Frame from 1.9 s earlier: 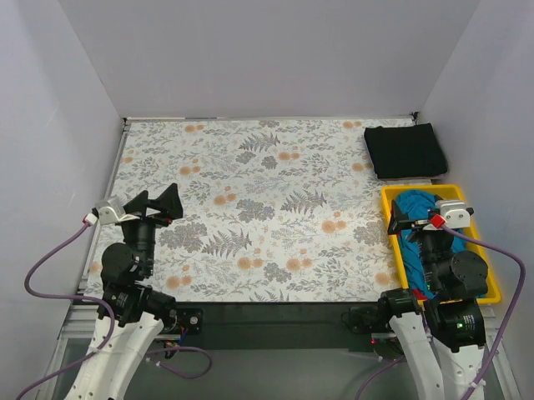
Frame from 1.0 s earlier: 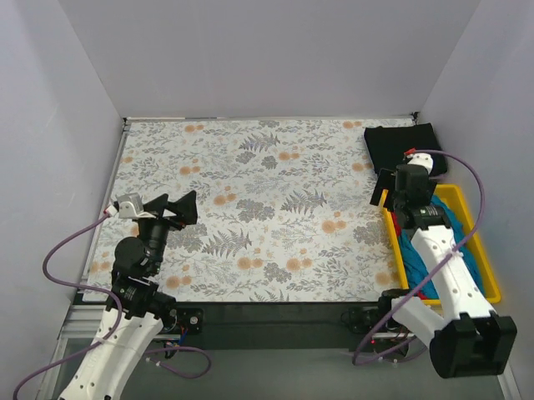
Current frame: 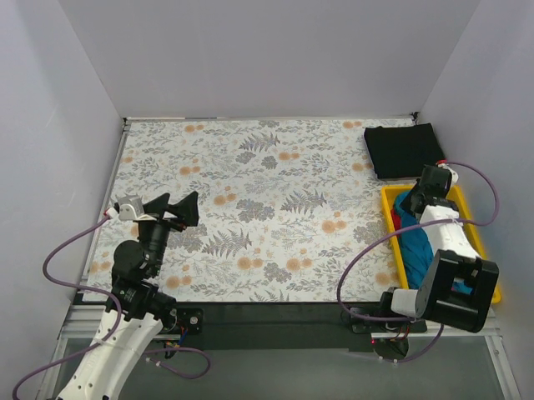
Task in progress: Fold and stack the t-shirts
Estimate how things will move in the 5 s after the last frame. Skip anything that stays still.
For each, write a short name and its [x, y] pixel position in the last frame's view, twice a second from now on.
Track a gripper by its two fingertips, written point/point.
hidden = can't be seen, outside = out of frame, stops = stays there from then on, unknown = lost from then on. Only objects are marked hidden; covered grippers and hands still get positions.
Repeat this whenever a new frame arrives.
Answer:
teal t-shirt: [434, 245] [330, 172] [243, 214] [224, 235] [236, 231] [255, 225] [265, 223] [267, 223] [286, 219] stops
robot's left gripper: [168, 192]/[196, 190] [171, 192]/[199, 190] [174, 193]/[202, 191] [187, 201]/[213, 198] [185, 218]/[211, 208] [186, 221]/[211, 211] [187, 221]/[212, 210] [197, 220]/[222, 212] [218, 233]/[239, 229] [227, 236]/[247, 233] [231, 240]/[252, 241]
robot's right gripper: [408, 207]/[408, 207] [332, 133]/[332, 133] [289, 176]/[296, 173] [274, 211]/[289, 200] [255, 238]/[266, 226] [275, 202]/[288, 191] [243, 213]/[252, 200] [265, 191]/[265, 191] [346, 224]/[359, 223] [303, 229]/[317, 224] [307, 234]/[321, 228]

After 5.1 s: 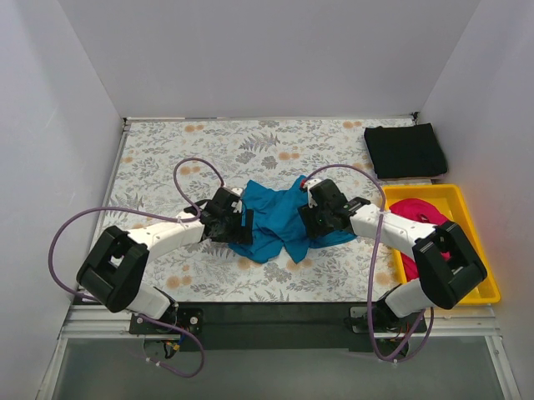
teal t-shirt: [288, 218] [288, 218] [287, 218] [286, 218] [256, 191] [248, 140] [245, 156] [241, 178] [240, 185] [241, 185] [248, 164]
robot's left gripper: [231, 239]/[252, 241] [229, 237]/[246, 237] [237, 235]/[247, 234] [236, 224]/[238, 224] [190, 174]/[192, 174] [141, 76]/[144, 75] [169, 190]/[171, 189] [170, 205]/[172, 204] [171, 205]/[173, 204] [171, 205]/[173, 204] [165, 172]/[167, 171]
robot's right gripper: [308, 234]/[321, 228] [311, 234]/[324, 228] [314, 237]/[327, 231] [318, 238]/[330, 232] [335, 198]/[335, 198] [342, 113]/[342, 113] [327, 206]/[338, 203] [319, 211]/[331, 208] [316, 202]/[328, 200] [319, 202]/[319, 202] [333, 156]/[333, 156]

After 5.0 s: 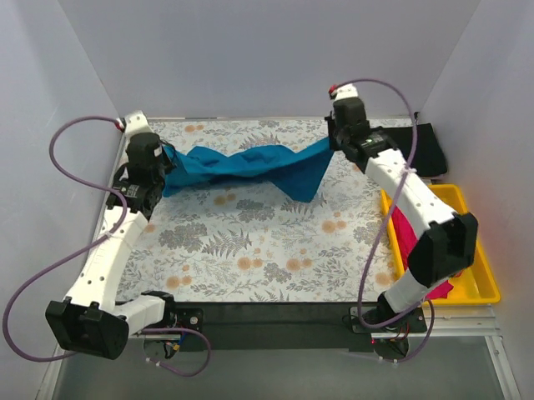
teal t-shirt: [249, 168] [242, 159] [242, 196] [251, 238] [255, 229] [258, 224] [259, 227] [259, 231] [259, 233] [260, 238] [261, 240]
robot's left gripper: [158, 156]/[161, 155] [53, 94]/[56, 93] [83, 60]/[87, 60] [194, 156]/[196, 157] [201, 153]/[203, 153] [196, 146]/[198, 147] [194, 157]/[196, 157] [190, 171]/[192, 171] [189, 182]/[191, 181] [190, 198]/[192, 197] [194, 218]/[196, 217]
robot's right gripper: [337, 137]/[337, 137] [394, 96]/[394, 96] [381, 108]/[381, 108] [343, 170]/[343, 170] [346, 157]/[346, 157] [348, 154]/[348, 154] [350, 162]/[350, 162] [355, 168]/[355, 168] [358, 173]/[358, 173] [360, 183]/[360, 183] [359, 194]/[359, 194]

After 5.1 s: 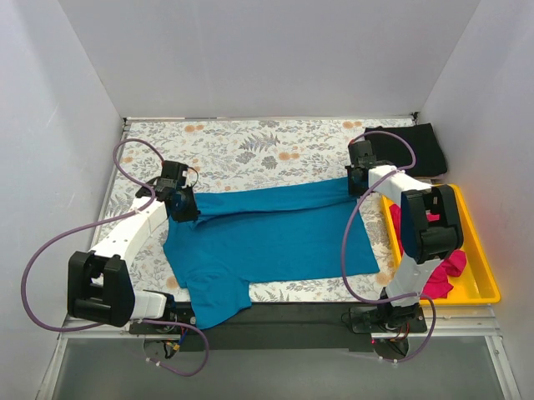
teal t-shirt: [261, 240] [261, 240] [261, 240] [261, 240] [261, 240] [261, 240] [261, 238] [259, 222] stops
robot's left gripper: [194, 218]/[196, 217] [194, 215]/[196, 215] [192, 211]/[194, 211] [187, 217]/[202, 211] [170, 207]/[186, 196] [171, 206]/[181, 198] [173, 196]/[175, 195] [170, 182]/[179, 177] [180, 171]/[200, 162] [213, 190]/[236, 186] [224, 194]/[246, 194]
robot's right gripper: [359, 194]/[359, 194] [356, 200]/[356, 200] [357, 202]/[357, 202] [350, 204]/[361, 204] [338, 180]/[349, 181] [338, 183]/[346, 185] [339, 180]/[347, 183] [340, 169]/[348, 172] [333, 163]/[347, 165] [323, 221]/[339, 218] [326, 227]/[343, 223]

